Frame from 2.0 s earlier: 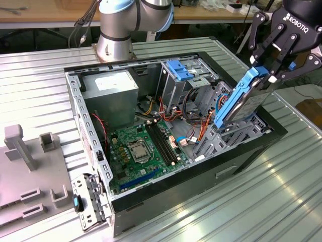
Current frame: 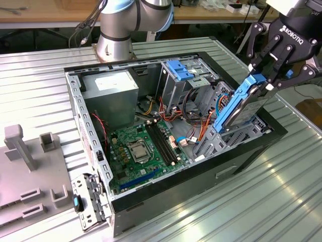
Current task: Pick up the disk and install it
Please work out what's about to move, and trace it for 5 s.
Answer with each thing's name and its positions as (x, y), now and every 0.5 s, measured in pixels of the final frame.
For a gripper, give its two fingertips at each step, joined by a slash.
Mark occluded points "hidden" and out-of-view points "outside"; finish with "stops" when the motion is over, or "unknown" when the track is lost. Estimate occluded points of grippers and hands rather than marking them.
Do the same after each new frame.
hard disk in blue caddy: (251, 102) (251, 103) (250, 104) (249, 104) (249, 105) (247, 108) (245, 110) (245, 111) (244, 112) stops
gripper: (251, 83)/(261, 92) (251, 84)/(260, 93) (250, 84)/(260, 94) (250, 85)/(259, 95) (249, 86)/(258, 96) (247, 90)/(256, 99) (246, 91)/(254, 101) (245, 93)/(254, 102) (244, 94)/(253, 103) stops

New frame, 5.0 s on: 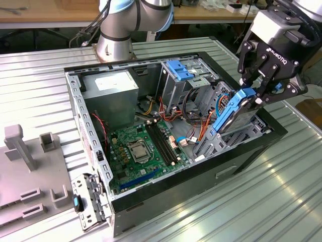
hard disk in blue caddy: (243, 114) (242, 115) (242, 115) (241, 116) (241, 116) (240, 117) (239, 118) (239, 119) (238, 120) stops
gripper: (243, 95)/(251, 105) (242, 96)/(251, 106) (242, 97)/(250, 107) (241, 98)/(249, 108) (241, 99)/(249, 108) (240, 100)/(248, 109) (240, 101)/(248, 110) (239, 101)/(247, 111) (238, 103)/(246, 112) stops

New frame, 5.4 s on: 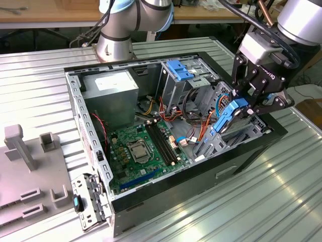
hard disk in blue caddy: (236, 122) (236, 123) (235, 124) (235, 124) (234, 125) (234, 126) (233, 126) (232, 127) stops
gripper: (236, 105)/(244, 115) (236, 106)/(244, 115) (235, 107)/(243, 116) (234, 108)/(242, 117) (234, 109)/(241, 118) (233, 110)/(241, 119) (233, 110)/(240, 120) (232, 111)/(240, 120) (232, 112)/(239, 121) stops

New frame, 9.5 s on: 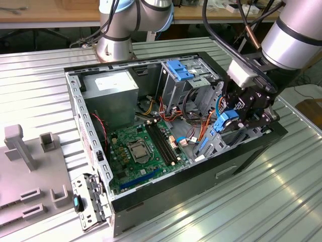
hard disk in blue caddy: (229, 132) (229, 132) (229, 132) (229, 132) (224, 138) (221, 141) stops
gripper: (228, 116)/(237, 127) (228, 116)/(237, 127) (228, 116)/(237, 127) (229, 114)/(238, 126) (230, 112)/(239, 123) (230, 111)/(240, 123) (231, 111)/(240, 123) (236, 114)/(240, 119) (241, 117)/(241, 117) (241, 117)/(241, 117) (239, 119)/(239, 119)

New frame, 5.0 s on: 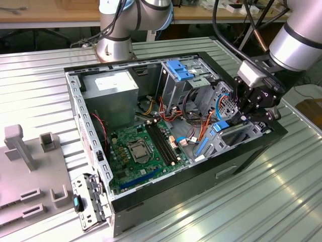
gripper: (239, 119)/(239, 119) (237, 121)/(238, 121) (236, 123)/(237, 123) (238, 120)/(238, 120) (239, 119)/(239, 120) (239, 119)/(239, 120) (239, 119)/(239, 120) (240, 117)/(241, 118) (241, 117)/(241, 117) (242, 116)/(242, 117) (246, 114)/(246, 115)

